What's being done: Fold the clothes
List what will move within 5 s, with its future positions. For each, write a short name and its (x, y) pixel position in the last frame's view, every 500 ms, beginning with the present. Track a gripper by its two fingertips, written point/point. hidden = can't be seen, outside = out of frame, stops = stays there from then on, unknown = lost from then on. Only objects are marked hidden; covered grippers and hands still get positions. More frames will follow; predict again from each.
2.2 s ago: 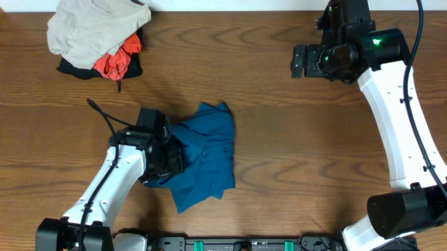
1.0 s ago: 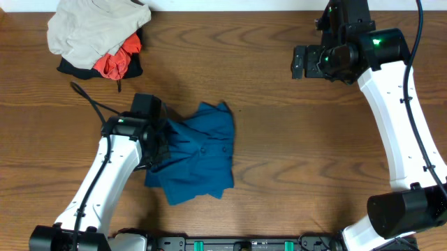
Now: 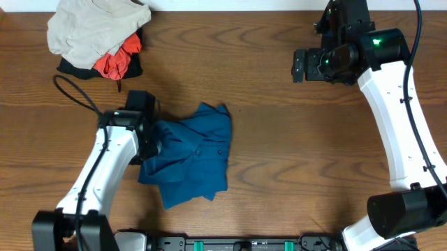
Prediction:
blue polo shirt: (190, 155) (190, 155) (190, 155) (190, 155) (190, 155) (191, 154) (191, 154) (193, 153) (201, 149) stops
robot's left gripper: (126, 153)/(146, 145) (152, 129)/(185, 118) (199, 124)/(221, 121) (214, 127)/(215, 127) (211, 140)/(212, 140) (211, 125)/(212, 125) (218, 124)/(218, 124) (230, 122)/(231, 122) (242, 112)/(245, 111) (247, 111)/(248, 111) (214, 133)/(214, 133)

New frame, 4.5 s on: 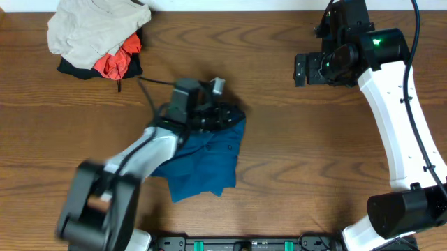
robot's left gripper: (247, 111)/(248, 111) (214, 133)/(214, 133) (199, 143)/(199, 143) (194, 129)/(195, 128) (212, 144)/(212, 144) (227, 156)/(227, 155) (235, 143)/(235, 142) (194, 136)/(196, 135) (194, 141)/(196, 140) (184, 111)/(188, 111) (187, 108)/(192, 107)

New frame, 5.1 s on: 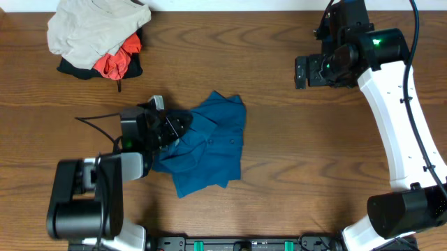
robot's left gripper: (189, 114)/(193, 112) (193, 106)/(196, 105) (223, 118)/(227, 117) (240, 133)/(245, 132) (242, 116)/(250, 118) (177, 128)/(196, 121) (125, 102)/(159, 96) (123, 101)/(157, 100) (147, 115)/(175, 117) (156, 128)/(180, 130) (164, 132)/(185, 133)

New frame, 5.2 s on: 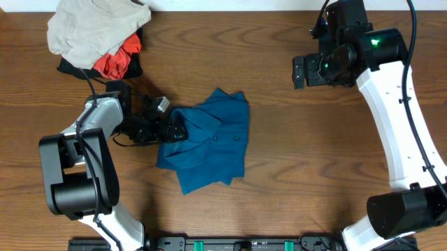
blue polo shirt: (207, 140) (221, 142) (224, 130) (224, 116) (211, 82) (183, 39) (157, 18) (130, 5) (106, 18) stops
robot's left gripper: (168, 131)/(188, 132) (183, 135)/(193, 135) (193, 126)/(194, 126) (191, 106)/(192, 106) (182, 65)/(183, 65) (172, 7)/(174, 8) outside outside (68, 11)/(69, 10) (38, 11)/(68, 1) outside

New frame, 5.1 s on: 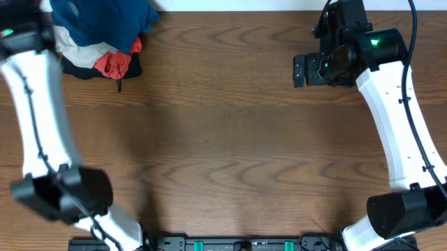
robot's right gripper: (296, 75)/(335, 75) (297, 80)/(336, 79) (297, 81)/(336, 79) (297, 80)/(336, 79) (297, 81)/(336, 79) (297, 77)/(335, 76) (298, 81)/(336, 79) (297, 80)/(336, 78) (297, 76)/(336, 75) (322, 103)/(368, 105) (329, 137)/(376, 141)

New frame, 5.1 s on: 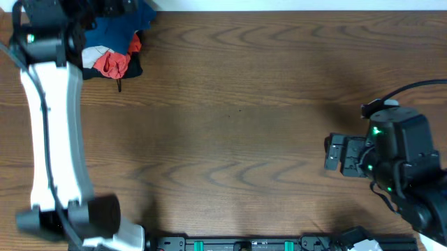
robot's left gripper: outside (62, 22)/(124, 26) (76, 73)/(128, 68) (97, 84)/(142, 79) (108, 84)/(149, 80) stops
robot's right gripper: (327, 139)/(373, 143) (321, 126)/(365, 132) (322, 122)/(366, 128) (322, 124)/(366, 130) (322, 124)/(366, 130) (322, 124)/(366, 130) (322, 124)/(366, 130) (333, 124)/(377, 132) (369, 126)/(412, 142) (343, 127)/(384, 129) (338, 133)/(378, 132)

